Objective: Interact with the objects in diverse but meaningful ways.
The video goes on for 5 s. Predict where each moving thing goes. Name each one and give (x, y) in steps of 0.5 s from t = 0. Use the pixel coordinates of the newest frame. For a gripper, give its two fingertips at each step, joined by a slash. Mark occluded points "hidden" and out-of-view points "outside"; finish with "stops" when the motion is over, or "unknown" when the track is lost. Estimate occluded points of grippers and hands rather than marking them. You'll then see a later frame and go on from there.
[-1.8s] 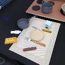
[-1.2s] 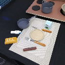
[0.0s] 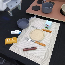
white and blue toy fish: (16, 32) (16, 32) (16, 32) (16, 32) (16, 32) (16, 32) (16, 32) (16, 32) (16, 32) (17, 32) (20, 30)
gripper: (13, 10)/(16, 8) (12, 15)/(14, 13) (12, 19)/(13, 17) (12, 22)/(12, 19) (13, 25)/(14, 23) (12, 28)/(13, 25) (13, 30)/(14, 27) (14, 32)/(14, 29) (14, 33)/(14, 30) (14, 33)/(15, 30) (17, 29)/(18, 27)

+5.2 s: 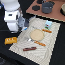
white and blue toy fish: (22, 29) (27, 28) (32, 30) hidden hidden hidden (39, 35) stops
gripper: (19, 29)/(20, 26) (24, 29)/(25, 26) (30, 30)/(30, 28) (34, 33)/(34, 30) (37, 35)/(37, 32) (38, 35)/(38, 32) (40, 32)/(40, 29) (32, 33)/(32, 30) (22, 35)/(23, 32) (15, 37)/(16, 34) (10, 39)/(11, 36)

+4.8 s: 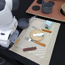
yellow toy bread loaf: (11, 41) (11, 41) (11, 41) (11, 41) (14, 38) (19, 33) (26, 28) (31, 24) (34, 20) (36, 19) (37, 19)
gripper: (12, 38)/(13, 35) (9, 39)/(10, 37) (8, 41)/(9, 38) (8, 41)/(9, 38) (11, 39)/(11, 36) (17, 33)/(17, 31) (24, 28)/(23, 26) (30, 23)/(29, 21) (33, 20)/(32, 18) (35, 18)/(34, 16) (36, 19)/(35, 17)

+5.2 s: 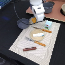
yellow toy bread loaf: (37, 19) (38, 21) (39, 22) (39, 23) stops
gripper: (36, 19)/(35, 17) (37, 21)/(36, 19) (38, 21)/(38, 19) (39, 21)/(38, 19) (40, 17)/(39, 15) (39, 14)/(38, 13) (42, 12)/(41, 10) (42, 12)/(41, 10) (39, 14)/(38, 12) (34, 17)/(34, 15) (29, 19)/(29, 17)

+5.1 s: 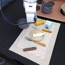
gripper: (28, 20)/(28, 18) (24, 23)/(24, 21) (21, 26)/(21, 23) (20, 27)/(20, 25) (19, 27)/(20, 25) (19, 27)/(20, 25) (19, 27)/(20, 25) (19, 27)/(20, 25) (19, 27)/(20, 25) (19, 28)/(20, 26) (19, 30)/(19, 27)

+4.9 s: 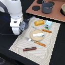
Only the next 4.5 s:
gray frying pan: (23, 24) (23, 24) (22, 24) (22, 21) (24, 16) (26, 10) (28, 6) (30, 3) (32, 2) (34, 3)
gripper: (19, 29)/(19, 27) (19, 30)/(19, 27) (19, 30)/(19, 27) (19, 28)/(19, 26) (20, 21)/(21, 19) (24, 14)/(24, 13) (28, 9)/(27, 8) (30, 6)/(29, 5) (33, 5)/(32, 4) (37, 6)/(36, 4)

